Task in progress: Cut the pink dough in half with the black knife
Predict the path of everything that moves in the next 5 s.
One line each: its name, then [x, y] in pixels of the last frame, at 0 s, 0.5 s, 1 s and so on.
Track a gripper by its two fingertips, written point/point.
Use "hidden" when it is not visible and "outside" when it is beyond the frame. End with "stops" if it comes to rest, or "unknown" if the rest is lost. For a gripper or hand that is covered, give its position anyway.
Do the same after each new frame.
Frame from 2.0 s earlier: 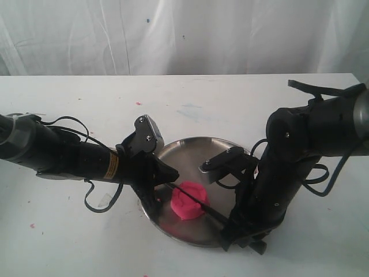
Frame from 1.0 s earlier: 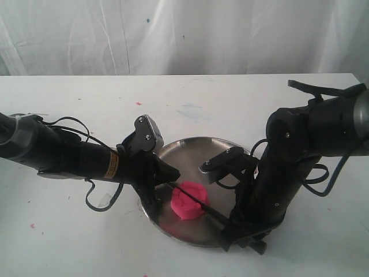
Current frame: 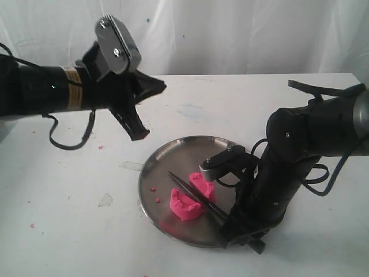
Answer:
black knife: [217, 212] [217, 212] [235, 202] [224, 196] [213, 191] [220, 186] [231, 180] [242, 175] [240, 182] stops
pink dough half: [186, 205] [186, 205] [185, 206] [183, 209] [181, 211] stops
pink dough half: [202, 187] [202, 187] [217, 182] stops
left gripper: [165, 86]/[143, 136] [89, 32]/[69, 109] outside outside outside outside outside outside [2, 160]/[0, 259] [3, 160]/[0, 259] [27, 169]/[2, 271]
right gripper: [222, 243]/[231, 231] [222, 243]/[231, 231] [229, 230]/[240, 219] [223, 224]/[234, 213] [217, 218]/[228, 208] [220, 214]/[232, 202] [225, 209]/[238, 197] [230, 205]/[244, 192] [235, 190]/[248, 178] [277, 156]/[283, 150] outside

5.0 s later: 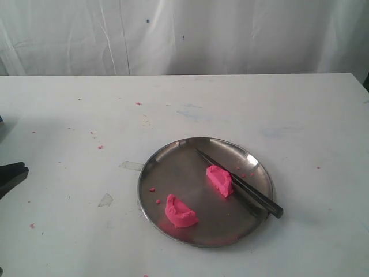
left gripper: [27, 169]/[2, 271] [34, 173]/[1, 276] [34, 173]/[1, 276] [35, 173]/[1, 276] outside outside outside outside outside outside outside

